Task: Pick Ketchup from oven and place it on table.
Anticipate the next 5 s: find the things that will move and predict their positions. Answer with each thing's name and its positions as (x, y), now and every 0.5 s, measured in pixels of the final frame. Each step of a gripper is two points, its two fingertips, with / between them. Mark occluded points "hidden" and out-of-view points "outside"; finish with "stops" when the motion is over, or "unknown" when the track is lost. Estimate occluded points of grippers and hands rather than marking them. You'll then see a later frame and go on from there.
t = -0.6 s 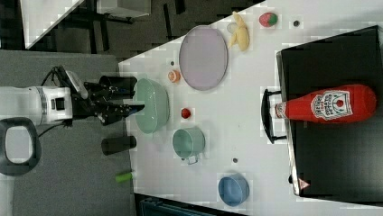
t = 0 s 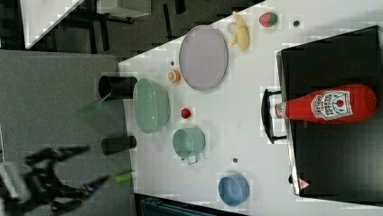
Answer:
red plush ketchup bottle: (330, 104) (330, 104) (330, 104) (330, 104) (333, 104) (335, 102) (323, 97) (312, 92) (239, 83) (172, 80) (181, 95)
black two-finger gripper: (90, 147)/(110, 176) (165, 133)/(181, 167) (232, 119)/(245, 157) (280, 100)/(291, 143) (314, 93)/(319, 128) (326, 95)/(330, 119) (313, 90)/(318, 117) (299, 86)/(305, 115) (226, 78)/(240, 105) (161, 77)/(181, 100) (171, 93)/(187, 112)

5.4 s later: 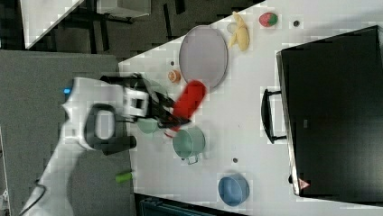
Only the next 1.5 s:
red plush ketchup bottle: (187, 106) (217, 121) (231, 121) (239, 121)
black two-finger gripper: (178, 104)/(191, 121) (204, 115)/(214, 134) (211, 110)/(220, 130) (215, 107)/(224, 128)

